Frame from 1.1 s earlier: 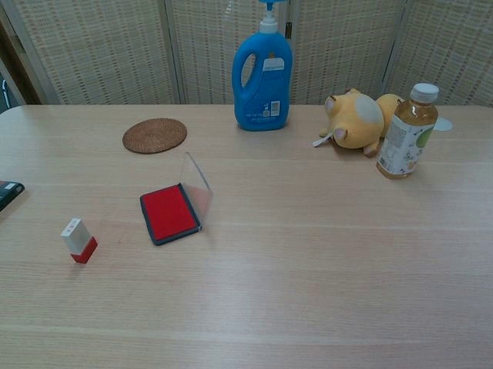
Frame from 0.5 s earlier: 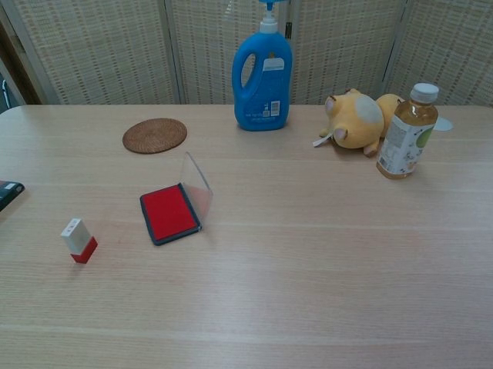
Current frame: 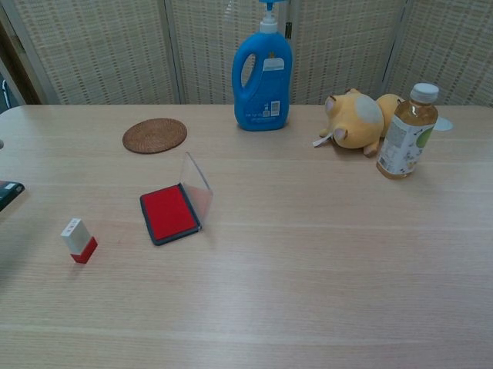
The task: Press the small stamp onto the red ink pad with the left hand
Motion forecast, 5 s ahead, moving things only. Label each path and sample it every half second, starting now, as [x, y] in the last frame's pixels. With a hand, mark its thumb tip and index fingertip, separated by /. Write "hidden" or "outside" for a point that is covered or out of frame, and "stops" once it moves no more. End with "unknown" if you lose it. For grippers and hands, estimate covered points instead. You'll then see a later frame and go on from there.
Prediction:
small white and red stamp: [79, 241] [79, 241] [79, 241] [79, 241] [79, 241] [79, 241] [79, 242] [72, 245] [78, 230] [107, 202] [135, 194]
left robot hand: [0, 206]/[2, 145] [16, 229]/[53, 183] [57, 238]/[83, 204] [59, 243]/[84, 209] [61, 248]/[85, 215] [65, 249]/[87, 221] [69, 250]/[88, 228] [67, 248]/[82, 232] [73, 233]/[88, 217] [103, 204]/[117, 191] [132, 195]/[144, 183]

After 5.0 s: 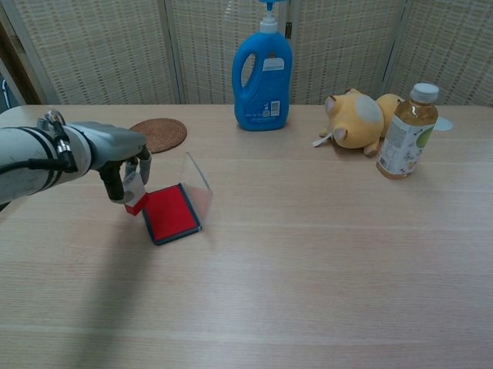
small white and red stamp: [135, 194] [150, 198] [156, 205] [152, 205] [136, 196] [97, 198] [83, 209] [82, 217] [87, 221] [92, 220] [92, 220]
left robot hand: [132, 195]/[144, 183] [148, 200]/[159, 188] [155, 207]/[166, 195] [151, 207]/[162, 196] [134, 199]/[147, 186] [94, 201]/[108, 187] [80, 212]/[94, 198] [79, 220]/[92, 207] [83, 225]/[96, 203] [63, 208]/[78, 164] [29, 179]/[45, 123]

